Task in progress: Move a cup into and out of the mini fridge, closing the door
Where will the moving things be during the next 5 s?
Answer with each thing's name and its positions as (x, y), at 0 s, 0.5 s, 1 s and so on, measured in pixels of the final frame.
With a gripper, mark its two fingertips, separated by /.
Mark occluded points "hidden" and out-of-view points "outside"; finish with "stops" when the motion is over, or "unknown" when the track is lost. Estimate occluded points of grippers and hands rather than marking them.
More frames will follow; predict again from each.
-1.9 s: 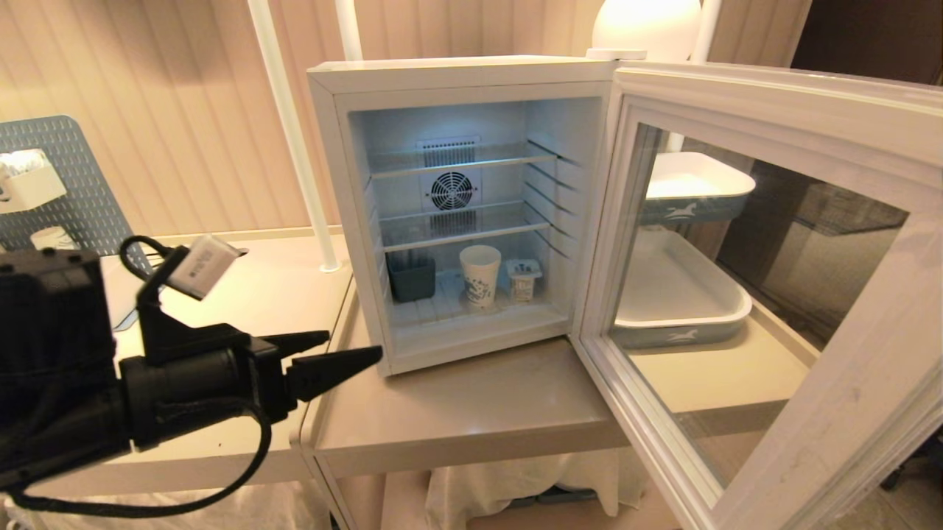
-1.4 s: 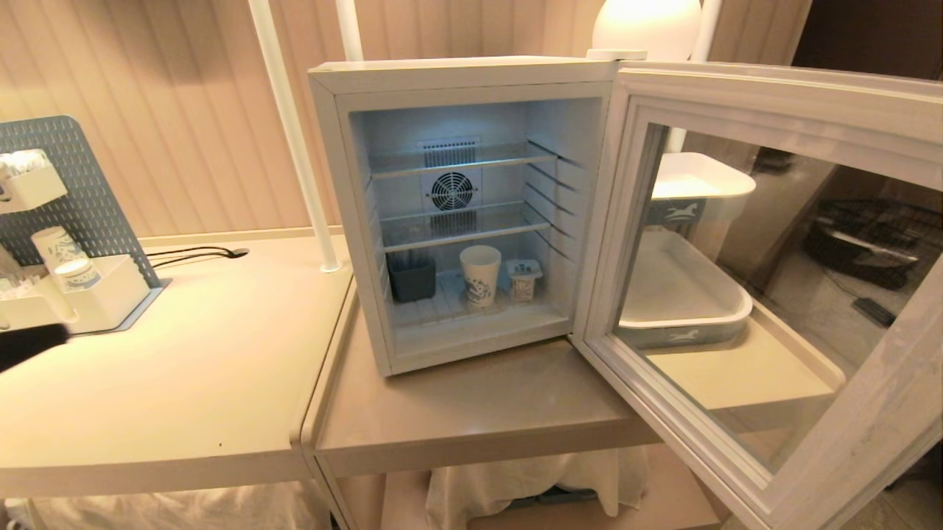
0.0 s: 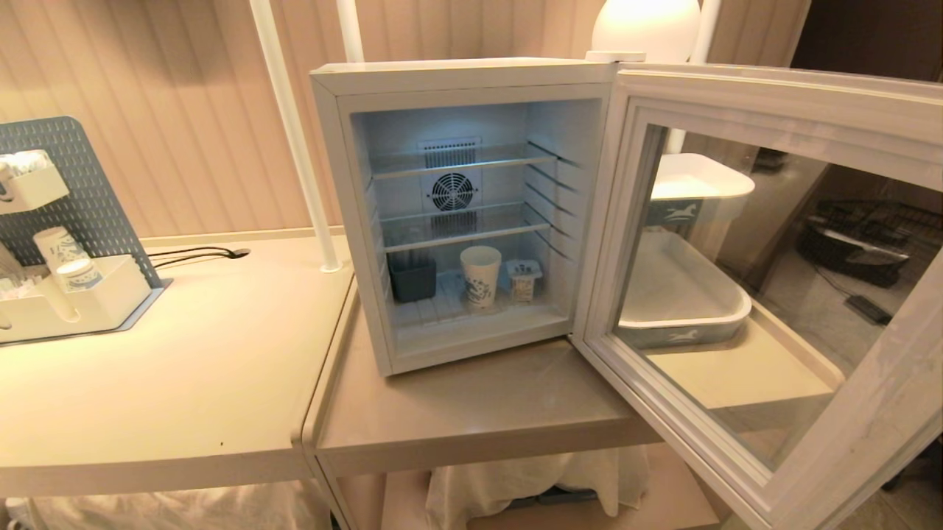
small white yogurt cup: (523, 280) (523, 280) (532, 279) (566, 277) (609, 269) (625, 256) (628, 251) (630, 253) stops
white-framed glass fridge door: (771, 280) (771, 280) (781, 278) (818, 273) (846, 258) (846, 240) (848, 237) (853, 239) (857, 241) (861, 242) (864, 244)
robot's right gripper: outside outside outside outside outside outside outside outside outside outside (846, 350)/(848, 349)

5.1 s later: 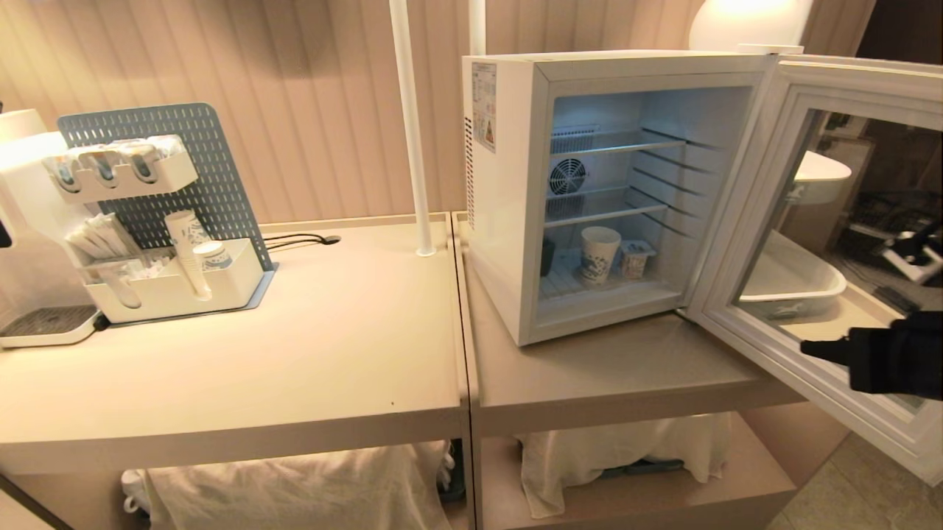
small white yogurt cup: (637, 258) (637, 258) (637, 258) (637, 258) (637, 258) (637, 258) (637, 258) (641, 258) (644, 259) (683, 247) (765, 219)
robot's right gripper: (794, 339)/(795, 339) (687, 281)/(688, 281) (652, 262)/(665, 261) (628, 267)/(663, 265) (616, 260)/(657, 259) (614, 265)/(657, 263) (621, 260)/(665, 259) (630, 260)/(674, 258) (643, 258)/(666, 257) (644, 266)/(657, 266) (648, 267)/(662, 266)

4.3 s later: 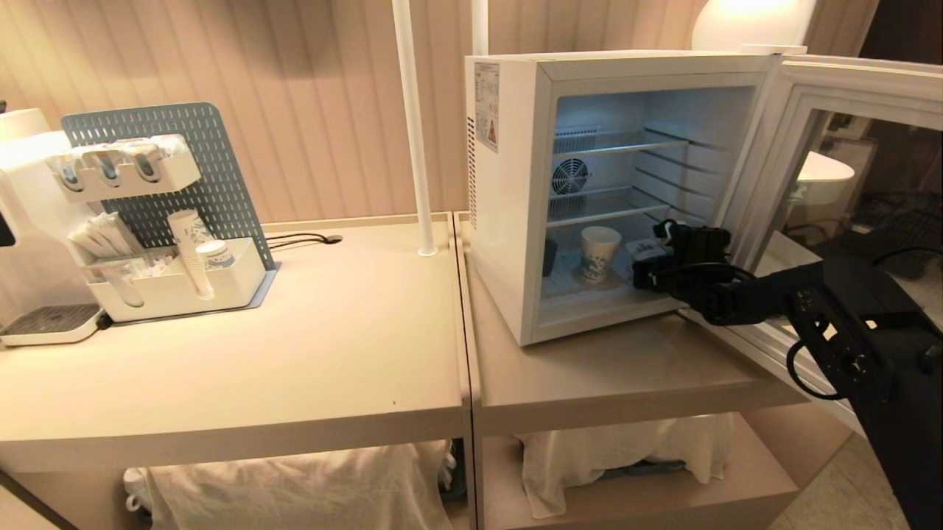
small white yogurt cup: (645, 259) (727, 232) (809, 205) (863, 187) hidden hidden hidden hidden hidden hidden hidden
white-framed glass fridge door: (865, 244) (865, 244) (865, 244) (865, 244) (865, 244) (865, 244) (874, 245) (891, 246) (908, 247) (937, 250) hidden
robot's right gripper: (647, 259)/(660, 259) (641, 273)/(654, 272) (687, 241)/(704, 240) outside/(600, 8) outside outside outside stops

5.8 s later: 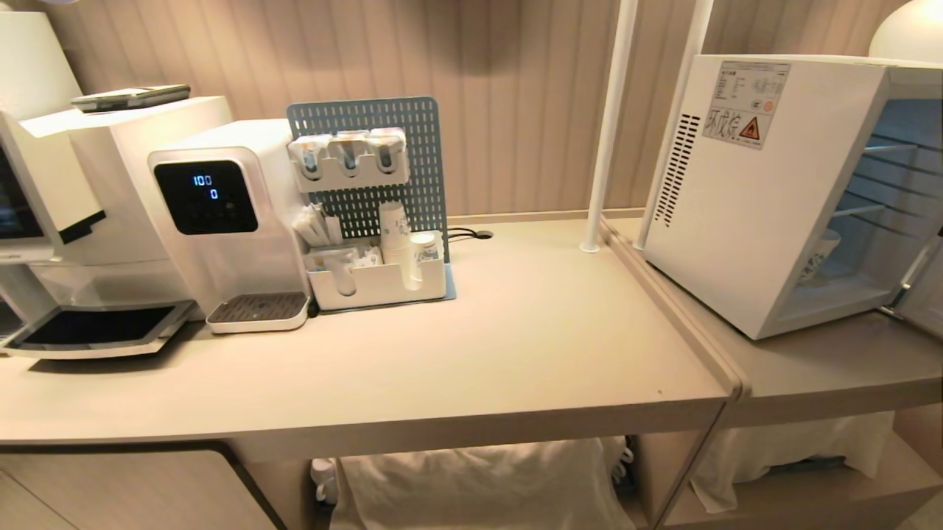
small white yogurt cup: hidden hidden hidden hidden hidden hidden (688, 337) (682, 330) (676, 322) stops
robot's right gripper: outside outside outside outside outside (865, 435)/(879, 420) (682, 353)/(696, 349) (652, 306)/(668, 308) (659, 318)/(675, 320) (658, 326)/(674, 328) (650, 327)/(682, 331)

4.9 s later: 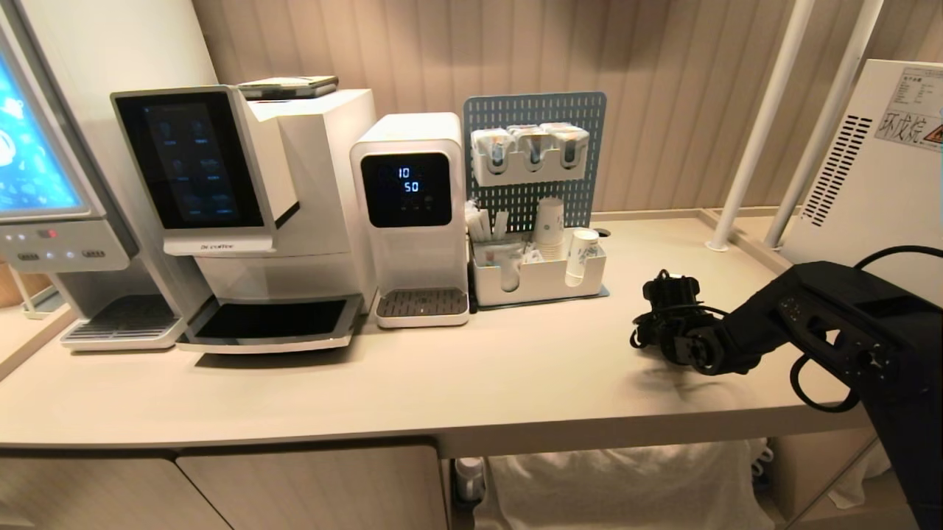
small white yogurt cup: (672, 317) (672, 317) (672, 317) (672, 317) (672, 317) (672, 317) (672, 317) (672, 317) (668, 312) (661, 305) (654, 297)
robot's right gripper: (651, 327)/(681, 331) (650, 327)/(697, 333) (669, 334)/(716, 339) (744, 336)/(746, 336) outside outside stops

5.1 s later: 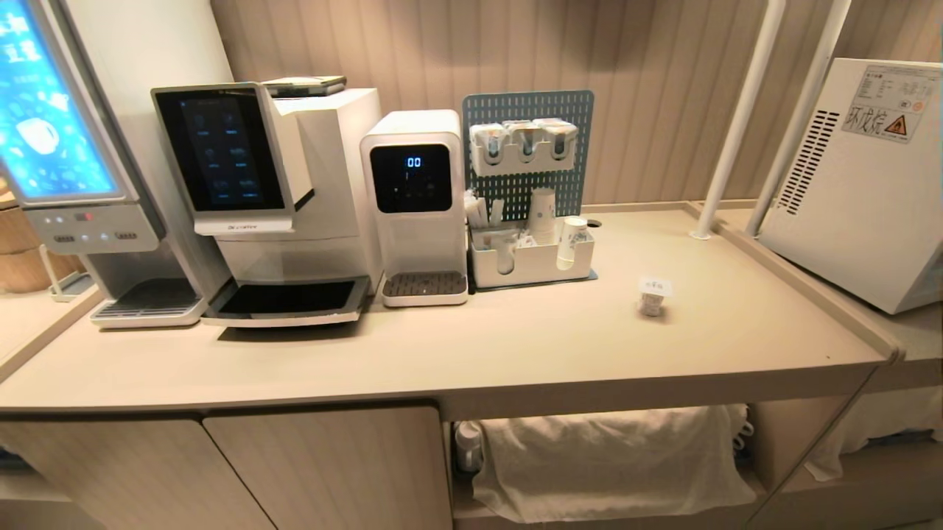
small white yogurt cup: (653, 296) (620, 296) (588, 296) (542, 297) (493, 299) (443, 301) (393, 303) (344, 304) (296, 305) (248, 307) (220, 308)
white-framed glass fridge door: hidden hidden hidden hidden hidden (941, 239) (931, 237) (899, 234) (852, 233) (804, 234) (775, 234)

